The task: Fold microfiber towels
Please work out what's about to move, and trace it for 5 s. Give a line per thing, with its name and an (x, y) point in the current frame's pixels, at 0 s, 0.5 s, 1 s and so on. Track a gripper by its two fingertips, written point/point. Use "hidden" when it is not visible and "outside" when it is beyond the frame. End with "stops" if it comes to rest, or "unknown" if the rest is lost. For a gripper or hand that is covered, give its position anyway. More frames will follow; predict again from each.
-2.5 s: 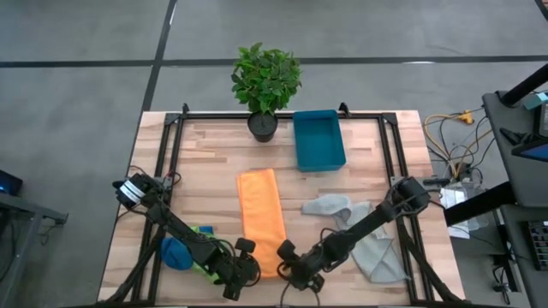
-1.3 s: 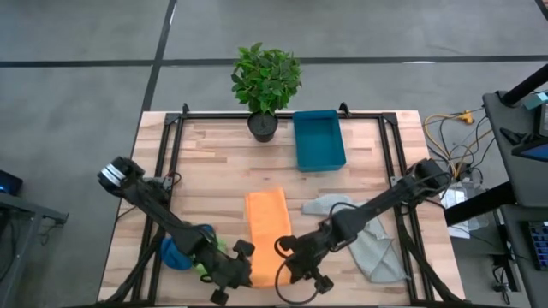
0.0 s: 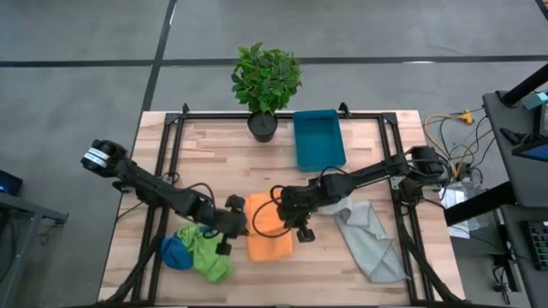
orange microfiber towel: (268, 227) (269, 223) (268, 220) (267, 216) (264, 209) (264, 209) (265, 209) (266, 209) (267, 210) (265, 239) (261, 235)
robot's left gripper: (248, 233)/(248, 233) (251, 217)/(251, 217) (253, 203)/(253, 203) (251, 202)/(251, 202) (249, 183)/(250, 188) (251, 209)/(250, 218) (246, 227)/(242, 236) (247, 226)/(245, 235) (247, 232)/(247, 232) (244, 258)/(244, 258) (239, 249)/(239, 249)
robot's right gripper: (285, 227)/(285, 227) (283, 210)/(283, 210) (282, 206)/(282, 206) (281, 198)/(281, 198) (284, 189)/(286, 185) (278, 221)/(278, 215) (277, 239)/(274, 227) (283, 240)/(281, 229) (283, 236)/(283, 235) (286, 255)/(285, 254) (277, 239)/(277, 238)

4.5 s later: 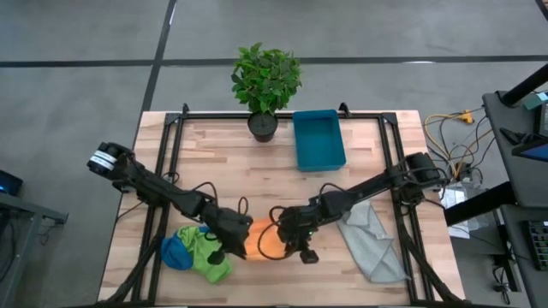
orange microfiber towel: (265, 239) (261, 235) (260, 234) (258, 230) (256, 227) (254, 224) (252, 222) (252, 221) (251, 221) (247, 218) (241, 211)
robot's left gripper: (244, 258)/(244, 258) (239, 249)/(239, 249) (239, 242)/(239, 242) (238, 234)/(238, 234) (235, 230)/(235, 230) (235, 228)/(235, 228) (233, 227)/(233, 227) (232, 225)/(232, 225) (232, 225)/(232, 225) (231, 219)/(231, 219) (223, 212)/(223, 212)
robot's right gripper: (286, 255)/(285, 254) (277, 239)/(277, 238) (274, 229)/(274, 229) (271, 220)/(271, 219) (270, 219)/(270, 219) (266, 211)/(266, 211) (260, 206)/(261, 202) (260, 223)/(258, 213) (260, 225)/(255, 214) (259, 223)/(255, 212) (252, 215)/(250, 204)

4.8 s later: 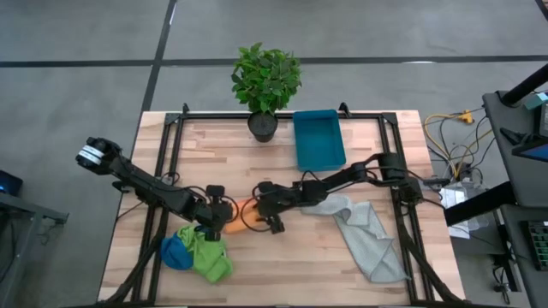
orange microfiber towel: (243, 215) (238, 206) (237, 205) (236, 205) (235, 207) (234, 208) (233, 208) (237, 210) (258, 215) stops
robot's left gripper: (227, 215)/(227, 215) (219, 206)/(219, 206) (218, 203)/(218, 203) (213, 193)/(216, 200) (229, 200)/(230, 209) (224, 207)/(225, 216) (208, 201)/(210, 208) (213, 209)/(213, 210) (246, 225)/(246, 225) (246, 222)/(246, 222) (238, 227)/(238, 229)
robot's right gripper: (255, 218)/(253, 208) (247, 217)/(244, 206) (253, 214)/(251, 203) (255, 217)/(253, 206) (240, 213)/(238, 202) (246, 204)/(245, 193) (254, 204)/(257, 194) (261, 231)/(265, 223) (289, 235)/(293, 225) (291, 235)/(297, 231) (289, 228)/(295, 225)

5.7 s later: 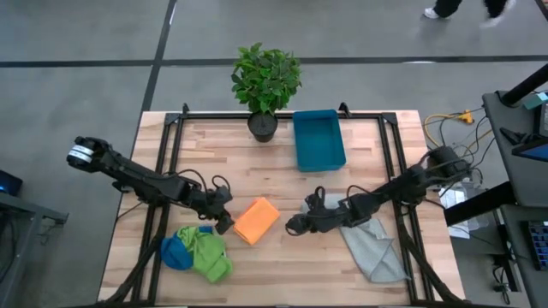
orange microfiber towel: (256, 221) (256, 221) (256, 221) (256, 221) (256, 221) (255, 221) (252, 225) (252, 226) (274, 226) (281, 224) (282, 223)
robot's left gripper: (230, 215)/(234, 222) (246, 196)/(249, 203) (249, 205)/(252, 211) (254, 197)/(257, 202) (256, 198)/(259, 203) (256, 198)/(259, 203) (233, 200)/(233, 208) (232, 216)/(225, 224) (258, 226)/(253, 235) (263, 222)/(259, 232) (262, 223)/(257, 232)
robot's right gripper: (285, 224)/(292, 224) (275, 229)/(281, 228) (274, 233)/(279, 232) (277, 222)/(284, 224) (274, 216)/(281, 218) (268, 216)/(276, 215) (270, 239)/(272, 228) (277, 236)/(278, 224) (292, 250)/(290, 240) (296, 251)/(291, 241) (291, 249)/(285, 240)

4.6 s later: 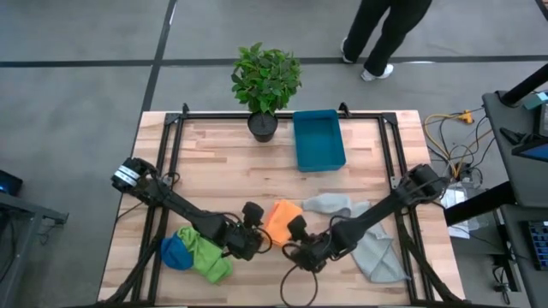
orange microfiber towel: (282, 223) (282, 223) (282, 223) (282, 223) (283, 223) (283, 223) (283, 224) (282, 224) (281, 218) (280, 212) (285, 203)
robot's left gripper: (262, 222)/(258, 232) (261, 223)/(257, 233) (257, 225)/(251, 232) (266, 231)/(258, 234) (270, 232)/(262, 235) (266, 232)/(259, 237) (263, 237)/(262, 237) (263, 236)/(263, 236) (266, 234)/(266, 234) (265, 224)/(265, 224) (272, 209)/(272, 209)
robot's right gripper: (294, 250)/(288, 241) (291, 246)/(285, 238) (288, 242)/(282, 234) (287, 243)/(281, 234) (286, 242)/(281, 233) (286, 242)/(281, 233) (286, 243)/(281, 233) (282, 247)/(279, 242) (280, 240)/(280, 240) (283, 231)/(283, 231) (291, 216)/(291, 216)

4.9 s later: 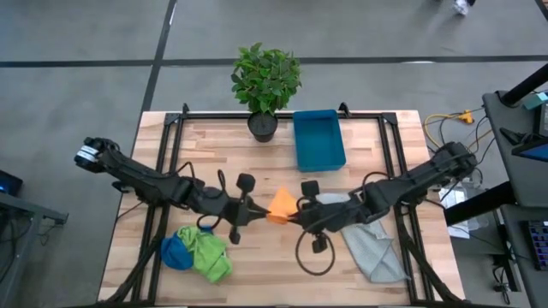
orange microfiber towel: (283, 207) (296, 186) (315, 169) (319, 156) (316, 151) (313, 127) (315, 132) (317, 140) (318, 145) (318, 148) (318, 151)
robot's left gripper: (270, 214)/(270, 214) (284, 191)/(284, 191) (305, 164)/(305, 164) (310, 142)/(310, 142) (308, 138)/(308, 138) (306, 121)/(306, 121) (306, 132)/(306, 132) (307, 146)/(307, 146) (310, 139)/(308, 145) (307, 126)/(308, 134) (302, 128)/(303, 136)
robot's right gripper: (289, 219)/(289, 219) (303, 195)/(303, 195) (324, 165)/(324, 164) (329, 143)/(330, 143) (325, 140)/(325, 140) (324, 120)/(324, 120) (323, 134)/(323, 134) (322, 149)/(323, 148) (326, 156)/(328, 150) (321, 149)/(321, 149) (316, 141)/(316, 141)

